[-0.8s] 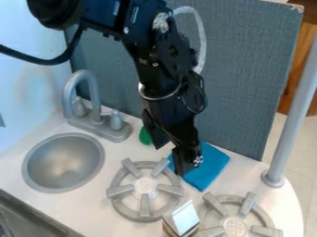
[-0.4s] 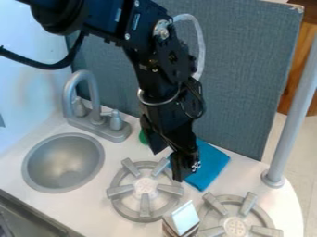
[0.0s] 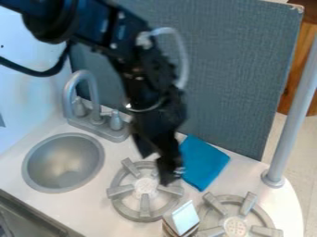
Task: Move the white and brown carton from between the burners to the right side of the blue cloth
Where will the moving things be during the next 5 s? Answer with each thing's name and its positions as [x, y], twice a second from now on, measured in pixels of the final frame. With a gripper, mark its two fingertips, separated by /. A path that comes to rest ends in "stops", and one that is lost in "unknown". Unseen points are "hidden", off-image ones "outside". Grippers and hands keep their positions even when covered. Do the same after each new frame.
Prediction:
white and brown carton: [180, 228] [180, 228] [180, 228] [180, 230] [179, 226] [178, 219] [187, 205] [212, 177] [223, 171] [232, 170] [237, 170]
black robot gripper: [145, 157]/[165, 185] [153, 187]/[172, 214] [168, 203]/[187, 230] [174, 210]/[192, 235] [172, 206]/[189, 231] [170, 199]/[186, 224] [179, 184]/[195, 207] [204, 157]/[222, 178] [215, 151]/[235, 171] [224, 150]/[244, 169] [228, 150]/[250, 169]

